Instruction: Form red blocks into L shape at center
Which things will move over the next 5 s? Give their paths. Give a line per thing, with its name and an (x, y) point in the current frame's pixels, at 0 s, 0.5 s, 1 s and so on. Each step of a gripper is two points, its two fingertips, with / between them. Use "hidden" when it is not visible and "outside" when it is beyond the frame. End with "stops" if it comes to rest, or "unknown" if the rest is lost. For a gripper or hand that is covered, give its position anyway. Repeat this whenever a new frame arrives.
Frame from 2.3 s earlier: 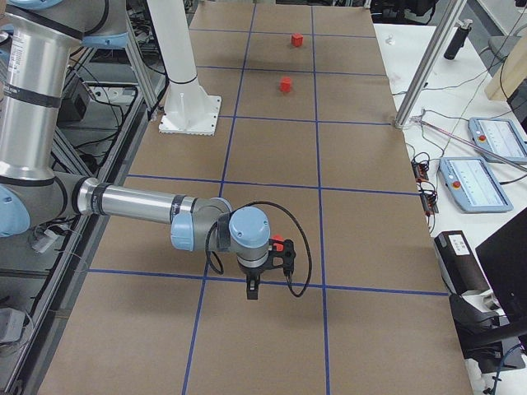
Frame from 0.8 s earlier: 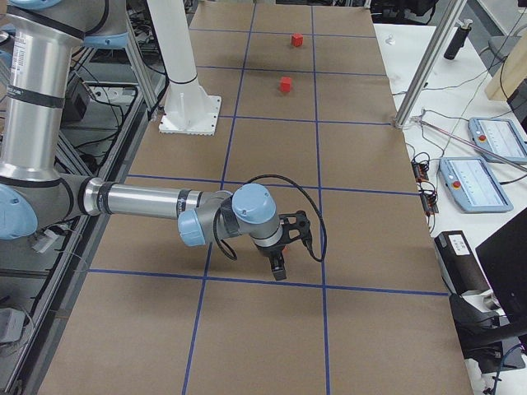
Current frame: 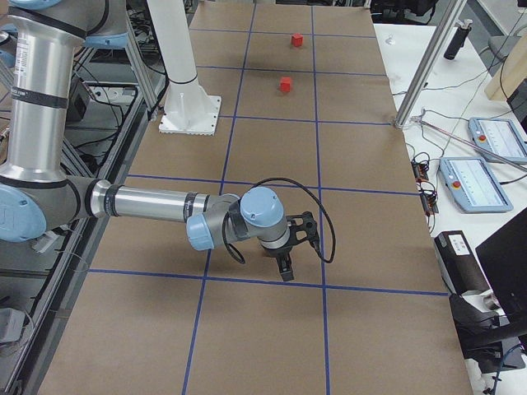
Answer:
red block: hidden (276, 246) (276, 246) (276, 247) (275, 248) (287, 220) (298, 192) (295, 148) (283, 116) (277, 115) (271, 114)
robot's right gripper: (283, 242)/(291, 269) (280, 232)/(293, 255) (276, 230)/(288, 250) (273, 234)/(284, 254) (272, 239)/(280, 253) (281, 223)/(287, 234) (302, 173)/(304, 184) (296, 126)/(296, 136) (277, 108)/(277, 115) (271, 109)/(270, 116) (270, 110)/(270, 117)

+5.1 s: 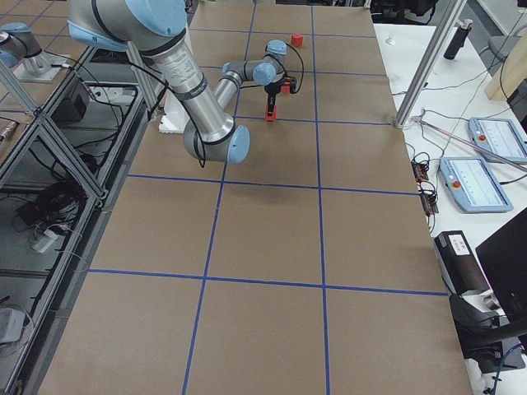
robot's left gripper: outside outside outside outside (307, 12)/(301, 17) (295, 45)/(290, 49) (279, 70)/(276, 77) (281, 76)/(279, 84) (284, 78)/(281, 87) (287, 80)/(284, 89) (287, 83)/(285, 89)
robot's right gripper: (270, 110)/(270, 117) (272, 111)/(271, 119) (274, 105)/(273, 117) (291, 100)/(290, 113) (318, 121)/(320, 137) (327, 174)/(335, 195) (306, 221)/(315, 246) (303, 225)/(312, 251) stops

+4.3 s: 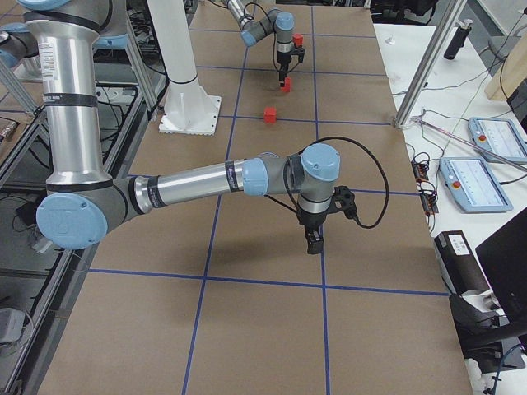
red block: (285, 84) (287, 84) (288, 85) (288, 90) (286, 98) (284, 107) (281, 112) (279, 115) stops
robot's left gripper: (286, 80)/(283, 89) (287, 82)/(284, 89) (289, 83)/(287, 88) (292, 85)/(291, 91) (291, 100)/(290, 107) (284, 108)/(283, 115) (281, 110)/(280, 117) stops
robot's right gripper: (303, 226)/(311, 252) (303, 225)/(311, 252) (302, 226)/(310, 253) (293, 235)/(300, 262) (290, 238)/(296, 265) (291, 236)/(297, 264) stops

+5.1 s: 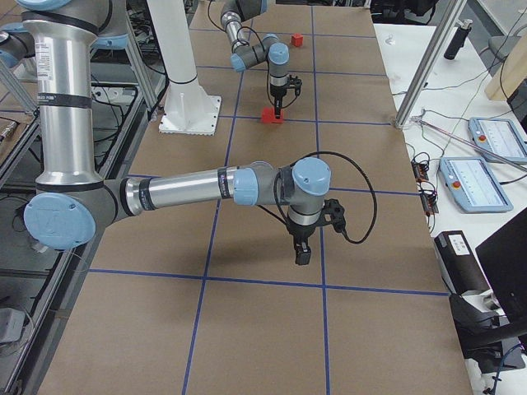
robot's left gripper: (278, 113)/(278, 120) (278, 113)/(278, 120) (278, 113)/(278, 120) (279, 113)/(278, 120) (280, 110)/(278, 121) (286, 104)/(284, 115) (298, 90)/(294, 101) (307, 68)/(301, 77) (312, 41)/(303, 49) (307, 25)/(296, 30) (302, 27)/(291, 29)

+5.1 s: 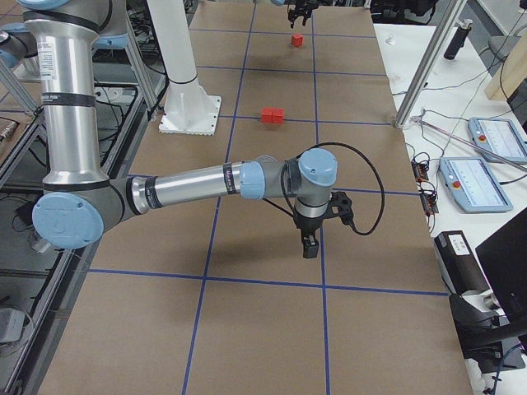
red block: (296, 39) (296, 39) (296, 39) (296, 39) (296, 39) (297, 40) (302, 41) (306, 42) (324, 44) (334, 48) (330, 55)
robot's left gripper: (302, 28)/(291, 30) (302, 31)/(291, 33) (302, 32)/(291, 36) (303, 34)/(292, 38) (302, 37)/(291, 42) (299, 39)/(288, 43) (295, 42)/(288, 45) (305, 45)/(298, 47) (327, 48)/(319, 51) (336, 52)/(326, 55) (322, 70)/(312, 73)

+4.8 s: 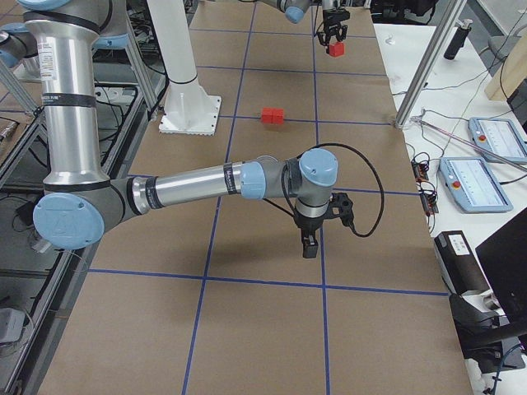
red block: (336, 49) (316, 66) (298, 82) (290, 93) (283, 102) (281, 103) (280, 104) stops
robot's left gripper: (331, 61)/(321, 64) (310, 79)/(300, 81) (302, 84)/(292, 84) (292, 98)/(281, 97) (288, 104)/(278, 103) (285, 106)/(275, 105) (284, 107)/(274, 105) stops

